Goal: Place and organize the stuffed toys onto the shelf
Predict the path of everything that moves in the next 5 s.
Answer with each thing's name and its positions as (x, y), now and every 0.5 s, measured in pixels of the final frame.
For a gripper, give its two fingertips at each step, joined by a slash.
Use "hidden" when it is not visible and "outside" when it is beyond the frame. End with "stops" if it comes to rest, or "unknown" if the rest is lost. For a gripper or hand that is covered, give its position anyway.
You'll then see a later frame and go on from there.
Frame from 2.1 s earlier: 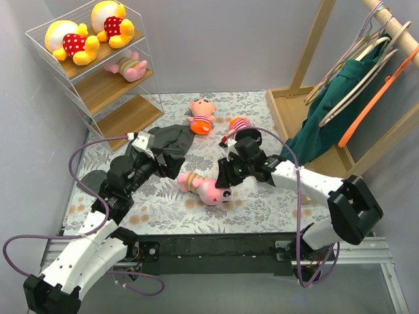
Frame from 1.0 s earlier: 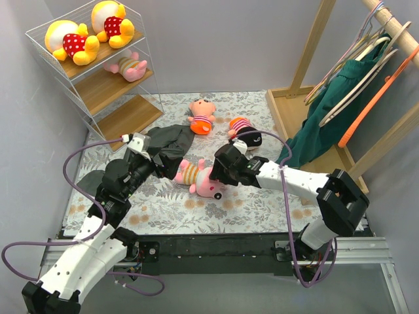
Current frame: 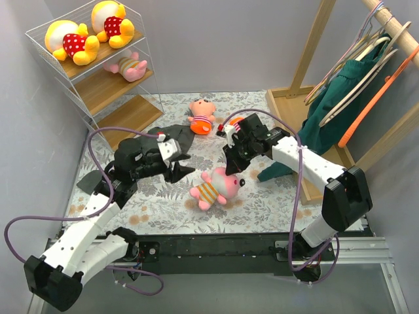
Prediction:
pink plush with striped shirt: (218, 187) (207, 173) (201, 165) (202, 166) (204, 164) (192, 152) (170, 132) (124, 99) (102, 94) (96, 89) (96, 84)
robot's left gripper: (191, 157)/(195, 169) (191, 180)/(190, 196) (197, 184)/(195, 199) (195, 176)/(193, 192) (194, 186)/(194, 187) (192, 160)/(192, 162) (168, 126)/(169, 128) (129, 92)/(130, 93) (114, 89)/(115, 90) (113, 89)/(115, 90) (113, 80)/(115, 81)
robot's right gripper: (226, 173)/(226, 173) (217, 159)/(217, 159) (211, 150)/(211, 150) (213, 152)/(213, 152) (214, 151)/(214, 151) (213, 132)/(223, 126) (217, 126)/(230, 122) (218, 125)/(230, 120) (219, 126)/(232, 121) stops

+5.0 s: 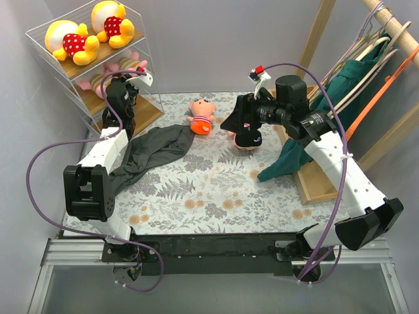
boy doll with orange shorts: (202, 116) (202, 116) (202, 116) (202, 116) (202, 116) (202, 116) (201, 116) (205, 140) (208, 169) (208, 173) (212, 172)
robot's left gripper: (113, 79)/(115, 80) (106, 74)/(122, 84) (116, 78)/(143, 91) (161, 124)/(178, 137) (165, 139)/(182, 146) (164, 142)/(182, 148) (163, 141)/(182, 148) (163, 140)/(183, 146) (180, 152)/(197, 161) (190, 161)/(202, 176) (205, 174)/(211, 193)
robot's right gripper: (221, 125)/(234, 119) (221, 125)/(234, 119) (225, 125)/(239, 120) (218, 128)/(232, 125) (206, 126)/(218, 124) (206, 117)/(218, 118) (208, 120)/(208, 120) (216, 135)/(216, 135) (215, 173)/(215, 173) (216, 165)/(227, 164) (230, 126)/(243, 125)

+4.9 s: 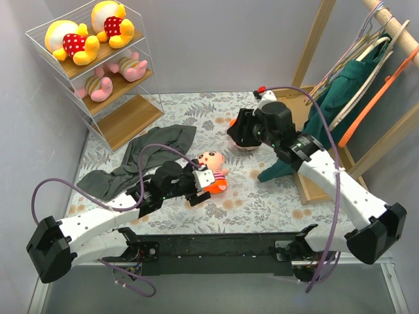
boy doll with orange shorts: (212, 172) (213, 172) (213, 171) (205, 168) (169, 138) (152, 117) (148, 111) (146, 109) (140, 107) (139, 105) (139, 104)
robot's left gripper: (203, 172)/(210, 193) (214, 178)/(217, 194) (220, 183)/(221, 191) (214, 175)/(214, 176) (181, 141)/(182, 143) (162, 116)/(163, 117) (159, 116)/(160, 117) (156, 113)/(157, 114) (150, 111)/(151, 112) (150, 107)/(150, 109) (146, 104)/(158, 119)
robot's right gripper: (228, 131)/(240, 130) (237, 122)/(249, 121) (237, 124)/(249, 123) (237, 124)/(249, 122) (238, 126)/(249, 123) (232, 130)/(249, 125) (229, 130)/(246, 125) (226, 130)/(243, 125) (223, 130)/(241, 126) (223, 130)/(241, 126) (225, 133)/(243, 129)

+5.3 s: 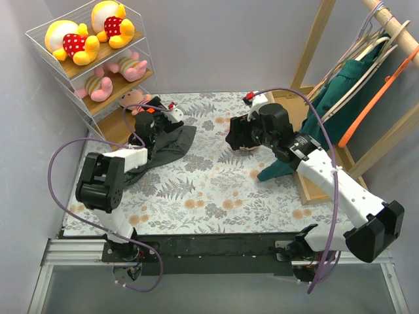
black-haired boy doll with orange shorts: (245, 133) (245, 133) (245, 133) (227, 137) (215, 179) (204, 179) (200, 173) (204, 175) (211, 177) stops
robot's left gripper: (156, 99)/(173, 115) (183, 111)/(199, 124) (181, 120)/(195, 126) (176, 128)/(191, 134) (173, 128)/(190, 135) (170, 127)/(188, 133) (169, 126)/(187, 133) (168, 124)/(188, 133) (174, 130)/(191, 145) (195, 164)/(200, 184) (202, 180)/(202, 198)
robot's right gripper: (227, 138)/(245, 132) (239, 146)/(254, 132) (246, 151)/(254, 136) (243, 140)/(243, 139) (224, 191)/(225, 191) (221, 185)/(230, 180) (219, 168)/(229, 167) (203, 175)/(214, 174) (219, 168)/(219, 168) (214, 167)/(216, 163) (216, 143)/(228, 132)

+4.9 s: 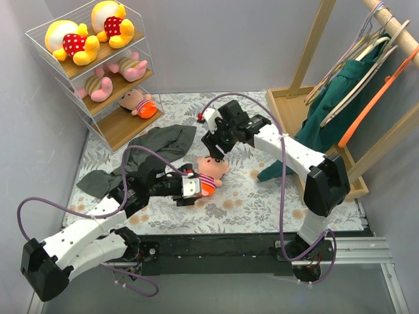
black-haired boy doll with orange shorts: (210, 175) (210, 175) (210, 175) (203, 161) (173, 140) (137, 132) (121, 128) (117, 125) (114, 122) stops
robot's left gripper: (200, 177)/(202, 197) (202, 185)/(201, 200) (202, 182)/(202, 193) (201, 176)/(202, 178) (184, 153)/(185, 154) (143, 138)/(145, 139) (131, 135)/(132, 136) (121, 127)/(123, 127) (123, 126)/(126, 127) (119, 122)/(130, 128) (141, 112)/(163, 122)
robot's right gripper: (211, 156)/(220, 144) (225, 117)/(243, 107) (227, 118)/(245, 107) (230, 122)/(247, 111) (232, 122)/(249, 110) (232, 125)/(250, 113) (234, 125)/(251, 112) (235, 129)/(253, 116) (236, 128)/(253, 115) (239, 125)/(257, 113) (236, 137)/(253, 126)

